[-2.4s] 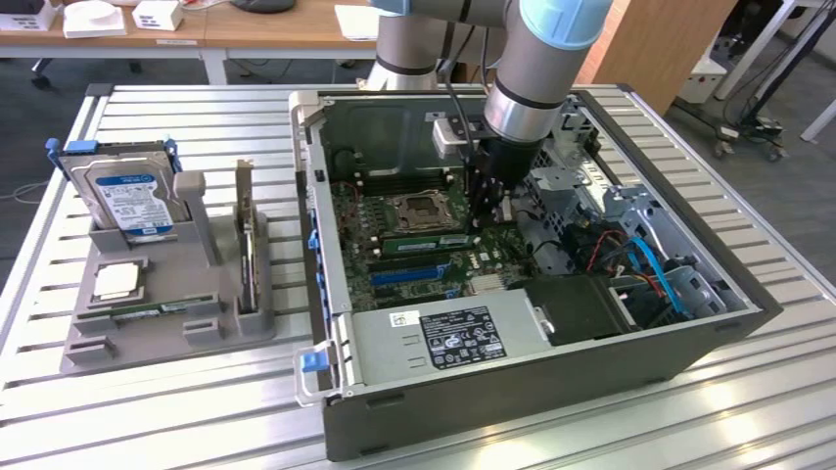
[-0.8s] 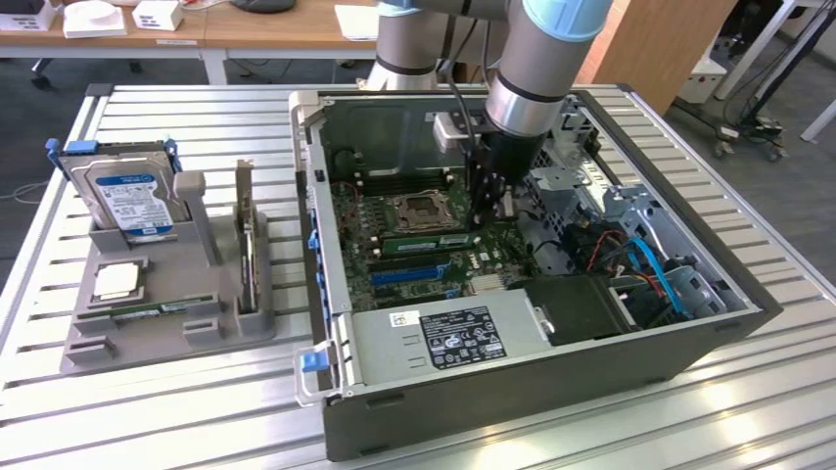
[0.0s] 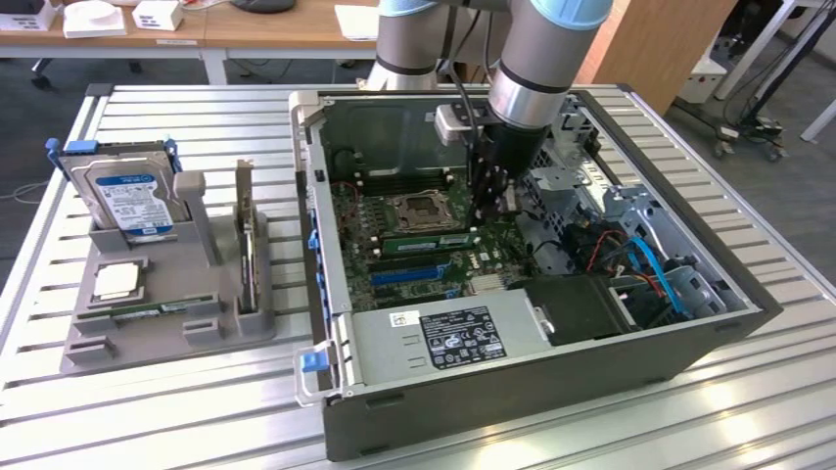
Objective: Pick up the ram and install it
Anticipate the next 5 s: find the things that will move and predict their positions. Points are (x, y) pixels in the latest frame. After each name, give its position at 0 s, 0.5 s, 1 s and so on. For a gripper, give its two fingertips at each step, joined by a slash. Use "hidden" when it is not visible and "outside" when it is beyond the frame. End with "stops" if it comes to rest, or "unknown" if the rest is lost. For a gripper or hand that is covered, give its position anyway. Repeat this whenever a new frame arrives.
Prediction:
gripper: (474, 223)/(474, 223) (474, 223)/(474, 223) (468, 224)/(468, 224) (459, 225)/(459, 225) (451, 225)/(451, 225) (443, 226)/(443, 226) (436, 227)/(436, 227) (429, 227)/(429, 228) (422, 228)/(422, 228) (415, 228)/(415, 229) (411, 229)/(411, 229)

